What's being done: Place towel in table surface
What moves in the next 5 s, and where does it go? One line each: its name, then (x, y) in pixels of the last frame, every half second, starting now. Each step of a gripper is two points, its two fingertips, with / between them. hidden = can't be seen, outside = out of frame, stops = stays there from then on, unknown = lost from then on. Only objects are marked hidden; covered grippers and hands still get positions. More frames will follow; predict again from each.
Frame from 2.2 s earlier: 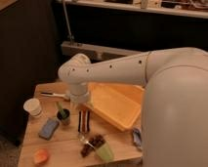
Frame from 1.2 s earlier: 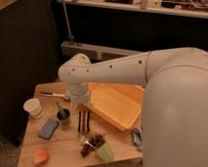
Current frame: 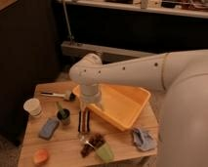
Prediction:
robot's right gripper: (83, 108)/(103, 108) (107, 112)/(128, 115) (132, 119)/(154, 129) (135, 120)/(158, 131) (136, 123)/(158, 134) (143, 131)/(165, 143) (149, 142)/(169, 155) (141, 142)/(160, 153) (137, 139)/(156, 149) (131, 139)/(150, 148) (131, 138)/(143, 142)

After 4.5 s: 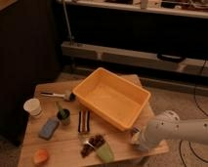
blue-gray towel: (144, 140) (143, 140) (143, 139) (142, 139) (142, 138) (142, 138) (142, 137) (142, 137) (142, 137) (142, 131) (142, 125)
robot's right gripper: (131, 139)/(150, 148) (131, 138)/(143, 142) (132, 137)/(140, 139) (134, 139)/(139, 141) (136, 139)/(138, 140) (136, 139)/(138, 140) (136, 138)/(138, 138) (136, 138)/(138, 138) (136, 138)/(138, 138) (137, 137)/(138, 138) (137, 129)/(139, 130)

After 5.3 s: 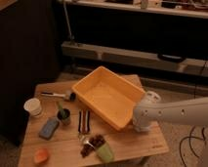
blue-gray towel: (142, 122) (143, 119) (145, 116) (145, 113) (145, 110) (139, 104) (115, 105) (89, 125) (78, 136) (72, 145) (68, 150)
robot's right gripper: (137, 123)/(139, 123) (141, 116)/(142, 117) (141, 117)/(143, 117) (141, 115)/(143, 115) (142, 112)/(143, 112) (138, 104)/(140, 104) (111, 106)/(112, 106) (87, 128)/(88, 128) (74, 146)/(75, 145) (65, 153)/(71, 149) (57, 159)/(77, 146)

